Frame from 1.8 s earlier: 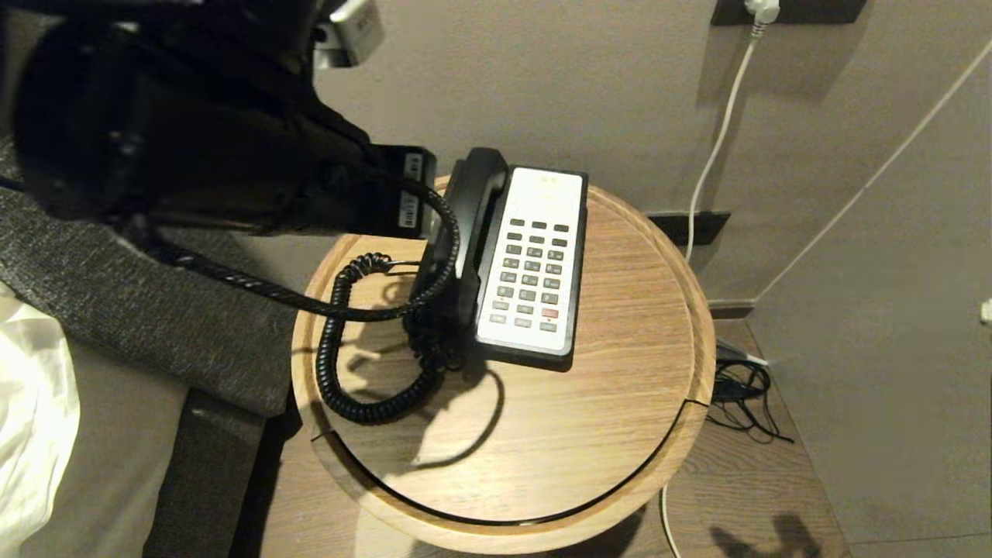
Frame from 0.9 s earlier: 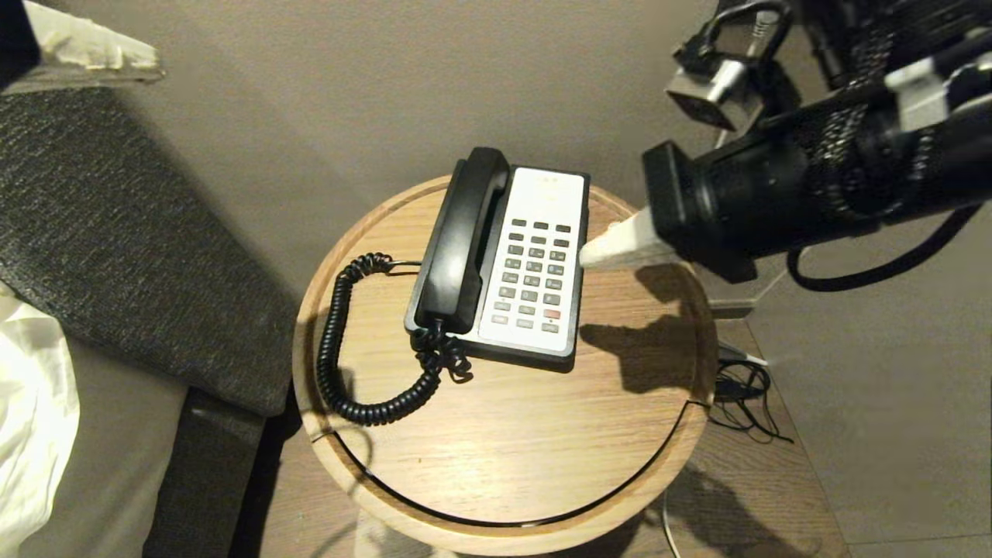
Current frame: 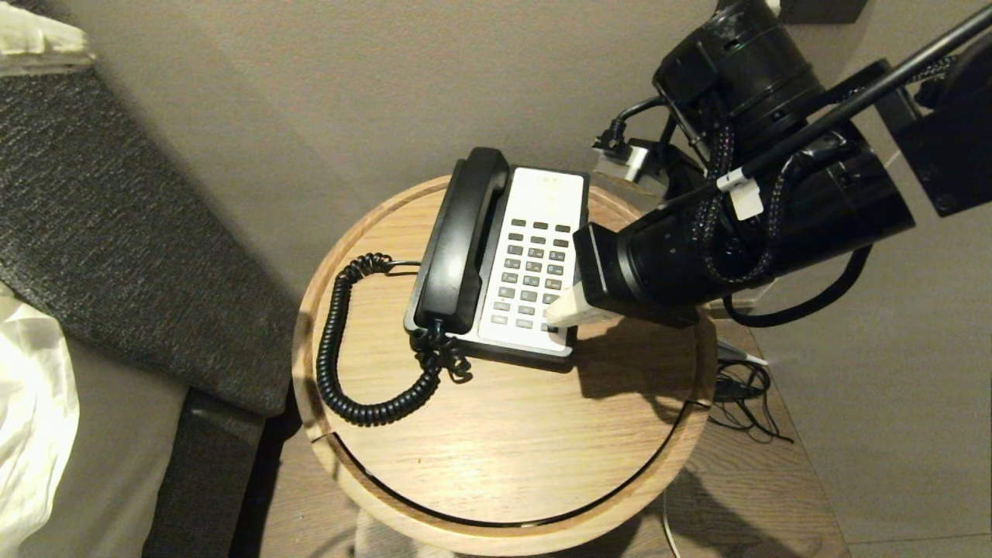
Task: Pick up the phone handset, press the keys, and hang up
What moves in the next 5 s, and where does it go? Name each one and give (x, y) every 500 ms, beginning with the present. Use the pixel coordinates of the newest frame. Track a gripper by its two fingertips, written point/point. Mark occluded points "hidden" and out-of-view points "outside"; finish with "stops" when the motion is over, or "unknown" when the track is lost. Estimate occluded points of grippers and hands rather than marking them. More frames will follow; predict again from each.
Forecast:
robot's left gripper: (68, 42)/(72, 40) (67, 42)/(71, 39) (69, 44)/(74, 41) (80, 61)/(85, 58) (85, 67)/(90, 64) (88, 72)/(93, 70) (87, 71)/(92, 68) (79, 71)/(84, 68) (83, 81)/(87, 78) (69, 83)/(73, 81) (61, 97)/(66, 95)
robot's right gripper: (550, 318)/(552, 318) (545, 322)/(547, 322) (545, 318)/(547, 319) (551, 308)/(553, 309) (557, 310)/(559, 311) (542, 319)/(544, 320) (542, 320)/(544, 320) (549, 317)/(551, 317) (551, 315)/(553, 315) (566, 301)/(568, 301) (571, 313)/(573, 313)

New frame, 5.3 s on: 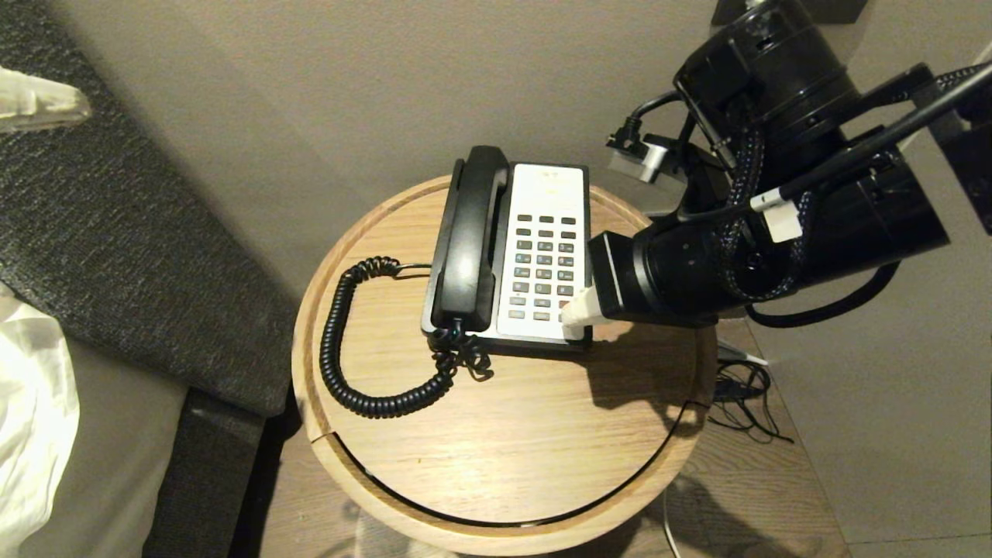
robot's left gripper: (61, 99)/(66, 97) (59, 101)/(64, 99) (58, 99)/(62, 97) (54, 100)/(59, 98) (29, 153)/(34, 151) outside outside outside outside outside outside
robot's right gripper: (565, 317)/(567, 317) (563, 315)/(565, 315) (564, 312)/(566, 312) (565, 309)/(567, 309) (599, 285)/(601, 286) (770, 332)/(772, 332) outside outside outside outside outside

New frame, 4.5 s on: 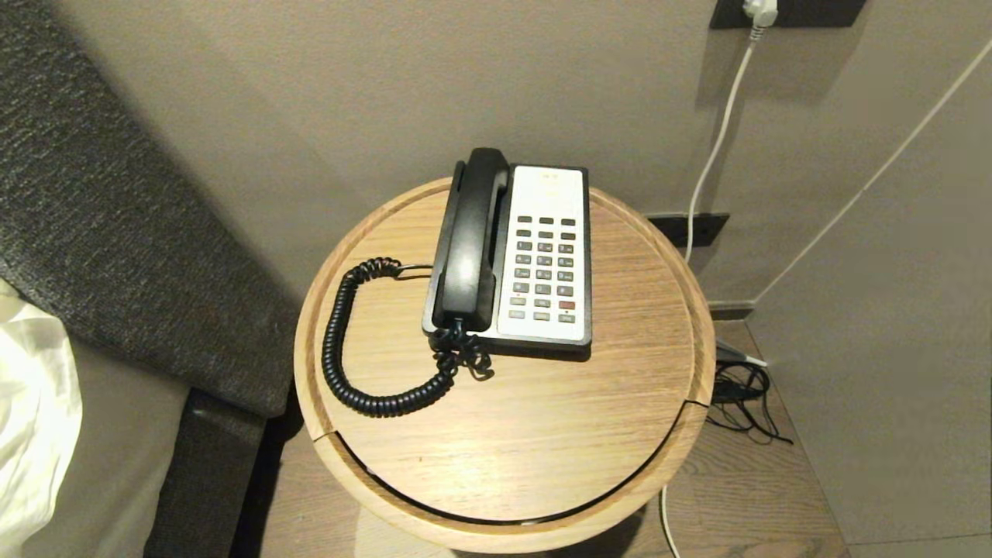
black and white corded telephone: (510, 254) (510, 254) (510, 254) (510, 254) (510, 254) (510, 254) (510, 254) (510, 255) (510, 257) (510, 260) (509, 275)

